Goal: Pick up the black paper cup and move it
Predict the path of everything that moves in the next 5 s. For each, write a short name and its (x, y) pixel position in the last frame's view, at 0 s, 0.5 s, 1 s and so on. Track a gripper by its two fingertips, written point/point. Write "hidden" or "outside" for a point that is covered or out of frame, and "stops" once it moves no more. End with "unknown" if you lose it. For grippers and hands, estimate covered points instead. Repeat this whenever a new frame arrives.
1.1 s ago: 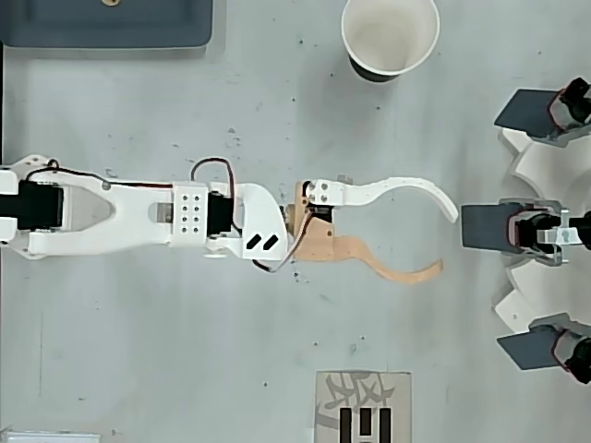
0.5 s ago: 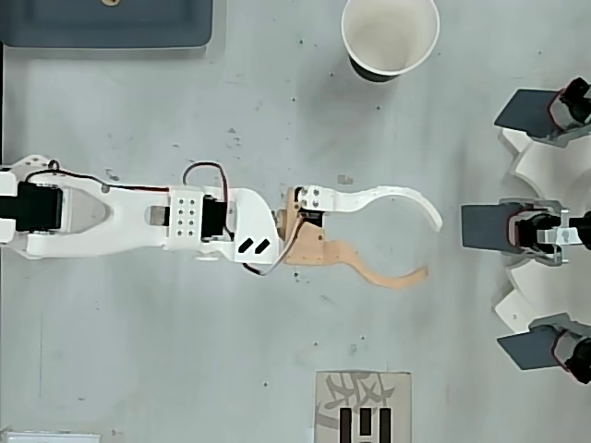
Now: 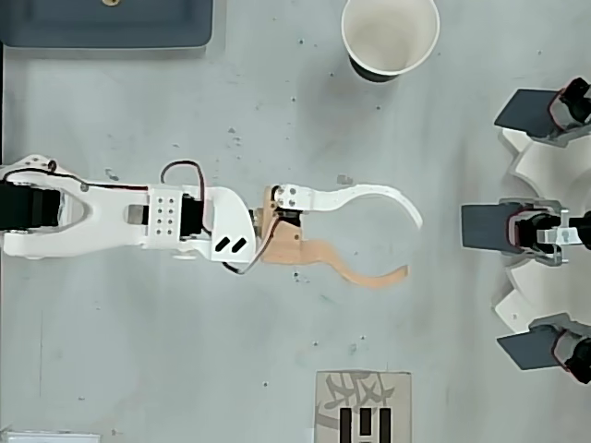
gripper: (381, 236)/(382, 227) (352, 234)/(353, 226) (320, 232)/(320, 221) (294, 231)/(295, 216) (277, 213)/(276, 182) (274, 181)/(266, 125) (304, 133)/(284, 64) (345, 108)/(323, 40) (375, 77)/(349, 11) (399, 55)/outside (400, 44)/outside

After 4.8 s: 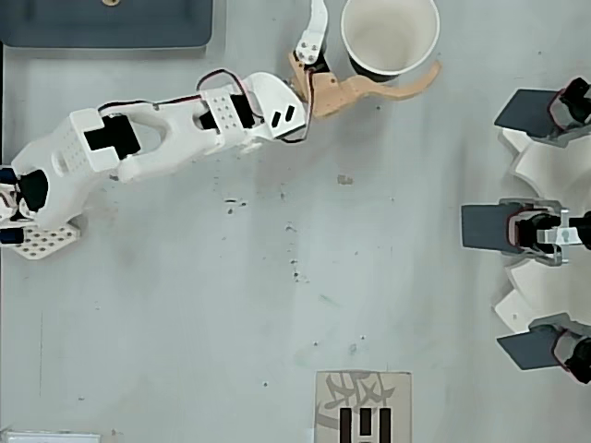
black paper cup with white interior: (389, 32) (389, 32) (389, 32) (397, 40) (388, 42) (356, 52) (336, 73) (318, 115) (329, 172) (351, 212) (387, 219)
gripper: (402, 46)/outside (402, 44)/outside (403, 44)/(388, 8) (403, 44)/(396, 29) (391, 48)/(385, 35) (362, 59)/(356, 45) (343, 84)/(338, 70) (327, 125)/(323, 111) (335, 177)/(333, 162) (355, 218)/(355, 203) (391, 223)/(392, 209)

